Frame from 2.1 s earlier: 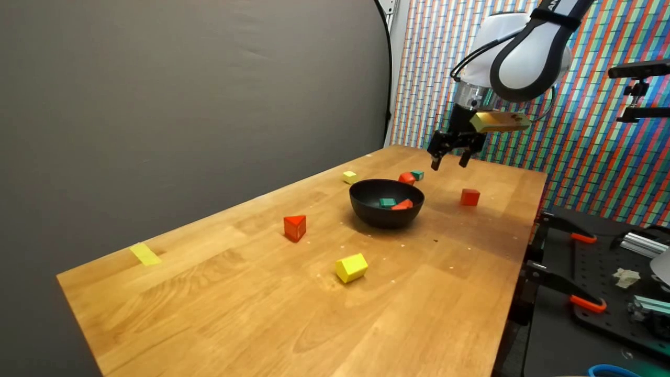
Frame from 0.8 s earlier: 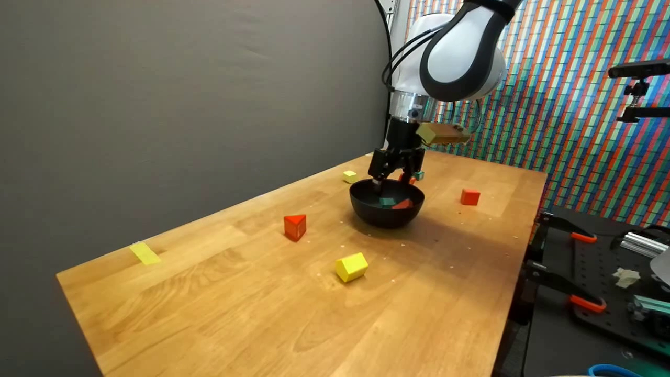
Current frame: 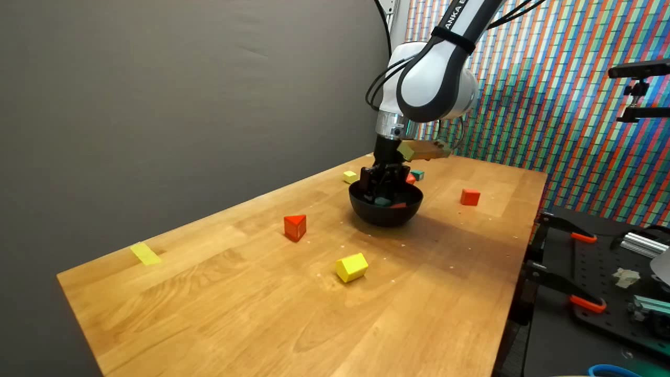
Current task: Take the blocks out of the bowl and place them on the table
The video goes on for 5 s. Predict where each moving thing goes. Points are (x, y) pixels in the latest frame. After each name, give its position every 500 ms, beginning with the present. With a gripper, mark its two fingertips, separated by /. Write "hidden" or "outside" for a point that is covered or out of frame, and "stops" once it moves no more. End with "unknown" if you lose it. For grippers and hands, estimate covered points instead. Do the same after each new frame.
green block: (383, 203) (379, 197) (420, 191) (458, 208) (459, 230) (444, 250) (439, 257) stops
gripper: (387, 205)/(370, 210) (383, 198)/(371, 201) (422, 185)/(409, 186) (479, 206)/(463, 209) (461, 237)/(442, 238) (455, 256)/(423, 254) (441, 207)/(404, 203) (432, 160)/(406, 163) (435, 163)/(409, 167) (413, 148)/(392, 160) (404, 167)/(389, 187)

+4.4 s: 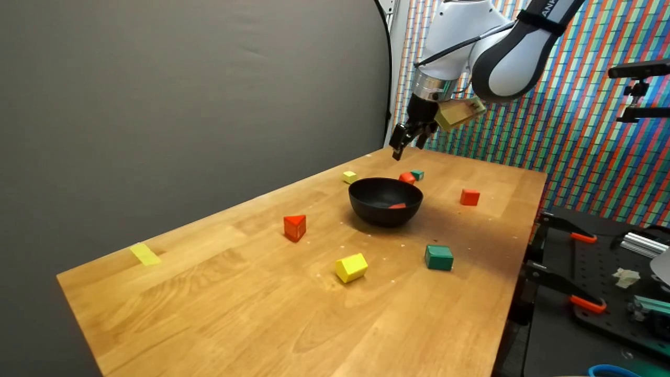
yellow block: hidden hidden hidden hidden hidden (369, 184) (327, 168) (314, 200) stops
gripper: (418, 148)/(397, 159) (407, 163)/(391, 182) (399, 191)/(387, 210) (389, 208)/(380, 223) (380, 210)/(377, 214) (372, 184)/(370, 189) (330, 168)/(327, 173) (316, 203)/(311, 212) (326, 171)/(315, 189) (381, 147)/(370, 165) (404, 159)/(394, 176)

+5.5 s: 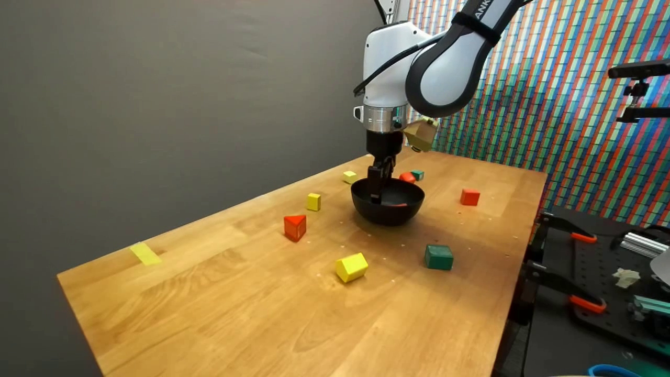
small yellow block: hidden hidden hidden (385, 187) (428, 161) (463, 172) (452, 194) (460, 212) (464, 217) stops
gripper: (386, 187)/(377, 205) (369, 192)/(360, 210) (367, 203)/(363, 210) (380, 184)/(376, 191) (429, 156)/(424, 164) (460, 163)/(453, 169) (450, 196)/(442, 200) (460, 202)/(446, 212) (449, 160)/(428, 170) (446, 151)/(425, 161) (425, 179)/(406, 193)

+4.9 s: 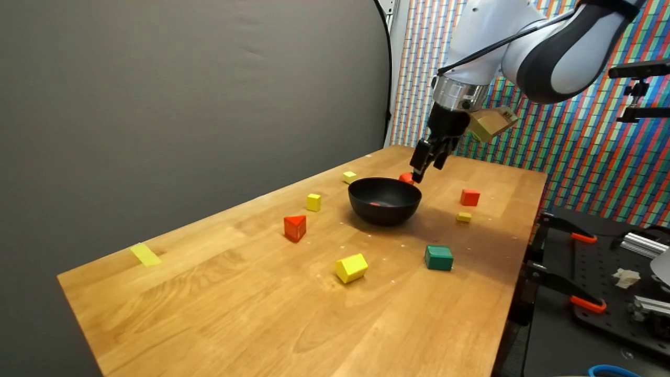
red cube: (376, 208) (376, 208) (376, 208) hidden (370, 199) (363, 172) (348, 163) (332, 159) (323, 160) (321, 171) (316, 182)
gripper: (436, 168)/(416, 181) (396, 191)/(378, 206) (396, 195)/(378, 210) (381, 197)/(366, 209) (370, 203)/(363, 209) (365, 168)/(356, 173) (349, 147)/(340, 151) (333, 155)/(321, 157) (327, 152)/(315, 155) (326, 169)/(314, 172) (326, 172)/(311, 176)

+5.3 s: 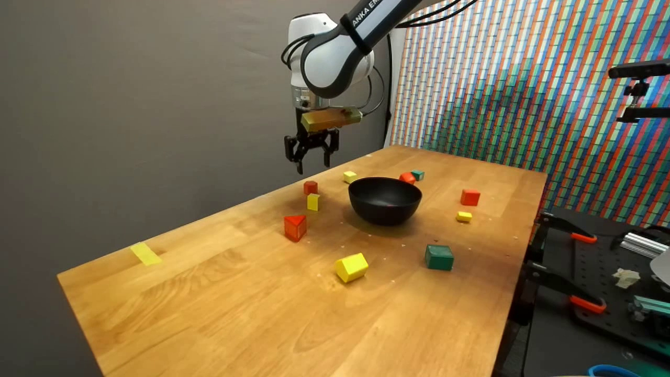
gripper: (326, 166)/(302, 173) (332, 163)/(304, 172) (352, 156)/(322, 161) (370, 162)/(340, 167) (379, 176)/(351, 182) (403, 137)/(374, 146) (403, 162)/(379, 174) (403, 177)/(387, 189) (402, 190)/(386, 202) (397, 204)/(384, 212) (397, 210)/(387, 217)

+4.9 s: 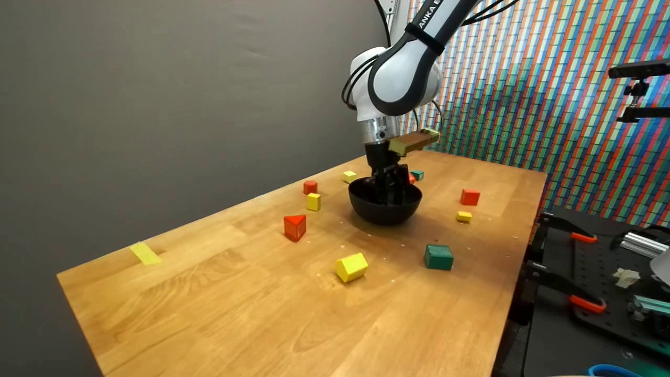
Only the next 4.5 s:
red prism block: hidden (391, 206) (389, 209) (389, 209) (388, 209) hidden (379, 176) (380, 125) hidden hidden
gripper: (399, 208)/(386, 217) (384, 208)/(382, 209) (375, 187)/(371, 189) (392, 193)/(375, 202) (399, 204)/(378, 217) (390, 210)/(378, 217) (377, 176)/(367, 179) (385, 125)/(374, 124) (388, 159)/(377, 160) (393, 173)/(375, 174)

